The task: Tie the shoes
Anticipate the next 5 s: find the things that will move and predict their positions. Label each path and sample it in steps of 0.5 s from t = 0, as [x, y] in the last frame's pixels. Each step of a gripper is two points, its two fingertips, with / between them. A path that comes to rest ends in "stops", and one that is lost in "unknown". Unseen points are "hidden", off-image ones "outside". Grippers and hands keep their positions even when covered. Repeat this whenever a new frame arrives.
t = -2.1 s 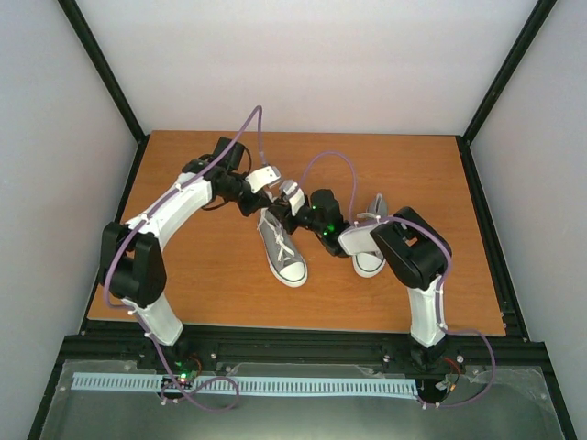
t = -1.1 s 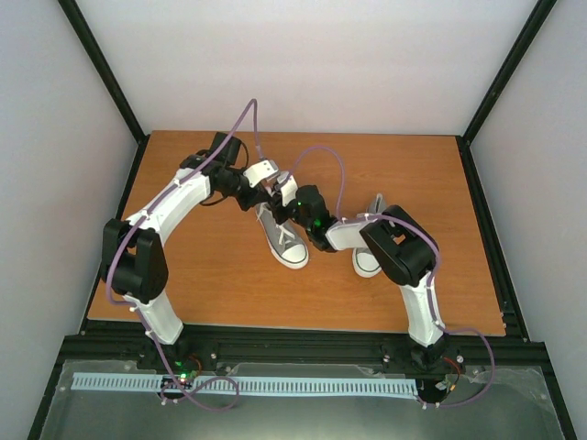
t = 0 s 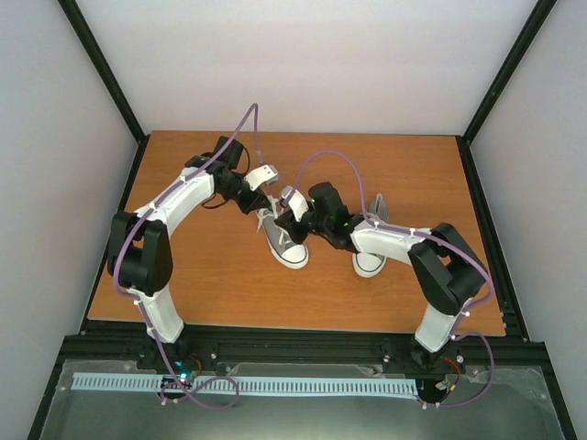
robot's left gripper: [268, 205]/[268, 205] [264, 199]/[276, 217] [247, 217]/[256, 233] [256, 226]/[260, 232] [231, 217]/[231, 217] [183, 248]/[184, 248] [232, 232]/[232, 232] [266, 244]/[267, 244] [272, 245]/[272, 245] [255, 222]/[256, 222] [255, 188]/[256, 188]
robot's right gripper: [276, 221]/[276, 221] [298, 227]/[299, 227] [303, 224]/[303, 224] [304, 222]/[305, 222] [321, 218]/[322, 217] [348, 222]/[349, 222] [315, 241]/[316, 240] [302, 250]/[303, 249] [297, 257]/[298, 257] [318, 246]/[322, 244] [293, 222]/[302, 207]

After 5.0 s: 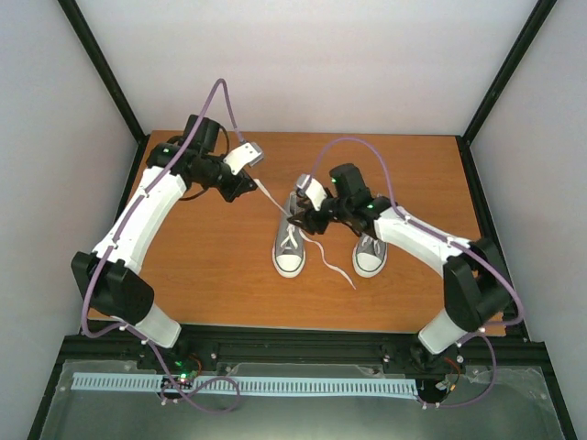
robot's left gripper: [256, 187]/[256, 187] [257, 187]/[257, 188] [257, 187]/[257, 188] [252, 235]/[261, 250] [281, 210]/[286, 216] [292, 213]/[293, 214] [293, 214]/[296, 217] stops
robot's right gripper: [289, 221]/[298, 205] [280, 211]/[282, 207] [282, 204]/[283, 204] [288, 208]/[289, 207] [290, 199]/[291, 199] [291, 198]/[292, 198] [292, 197]/[293, 197] [292, 199]/[303, 197] [322, 237]/[338, 232] [335, 278]/[350, 272] [335, 267]/[335, 267]

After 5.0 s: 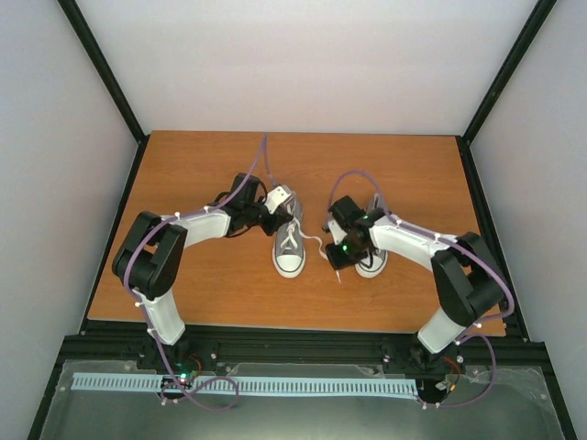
robot's left gripper: [291, 217]/[292, 218] [290, 218]/[291, 218] [290, 218]/[290, 218] [289, 217]/[289, 218] [289, 217]/[289, 217] [289, 217]/[289, 217] [289, 218]/[289, 218] [279, 212]/[283, 227] [254, 192]/[259, 208] [258, 207]/[258, 208] [252, 203]/[252, 203]
robot's right gripper: [333, 263]/[334, 263] [290, 170]/[290, 170] [266, 181]/[275, 182] [291, 176]/[303, 176] [282, 205]/[295, 204] [281, 200]/[290, 200] [282, 201]/[283, 201] [287, 204]/[287, 204] [286, 204]/[287, 204] [286, 204]/[287, 204] [285, 198]/[286, 198]

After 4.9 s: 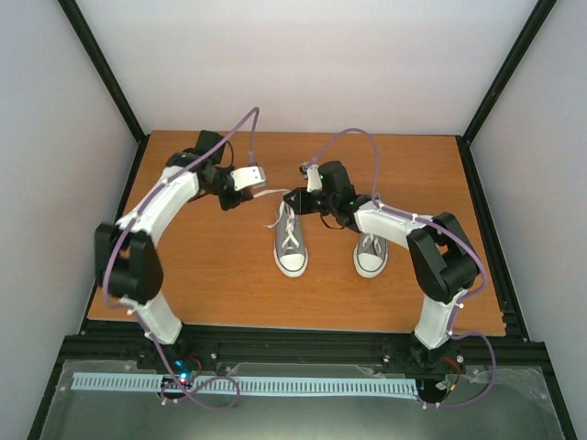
robot's left gripper: [252, 199]/[252, 199] [279, 234]/[279, 235] [311, 267]/[311, 267] [321, 247]/[320, 261] [268, 192]/[271, 205] [274, 207]/[278, 220] [285, 207]/[287, 214] [286, 214]/[287, 214] [284, 211]/[284, 211] [284, 211]/[284, 211] [283, 206]/[288, 214]
robot's right gripper: [285, 198]/[285, 198] [288, 196]/[289, 195] [289, 195]/[290, 194] [288, 196]/[289, 196] [284, 197]/[285, 197] [281, 195]/[282, 194] [280, 195]/[282, 194] [281, 198]/[292, 195] [291, 206]/[297, 203] [291, 218]/[296, 216] [292, 217]/[292, 216]

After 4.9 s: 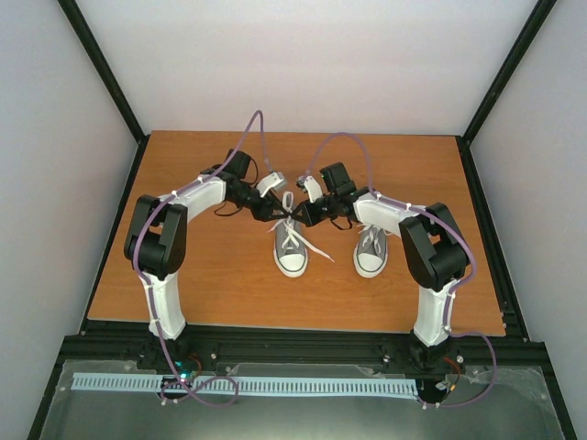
robot's left gripper: [283, 208]/[287, 215] [289, 206]/[290, 208] [280, 203]/[284, 209] [261, 186]/[263, 202] [287, 206]/[280, 230] [290, 207]/[284, 228] [292, 206]/[290, 215] [292, 210]/[290, 218] stops
robot's right gripper: [292, 217]/[292, 216] [291, 217]/[292, 217] [293, 217]/[294, 217] [293, 217]/[294, 217] [293, 217]/[293, 217] [293, 218]/[293, 217] [293, 218]/[293, 217] [291, 218]/[293, 217] [296, 214]/[304, 209] [299, 215]/[302, 213] [291, 215]/[294, 214]

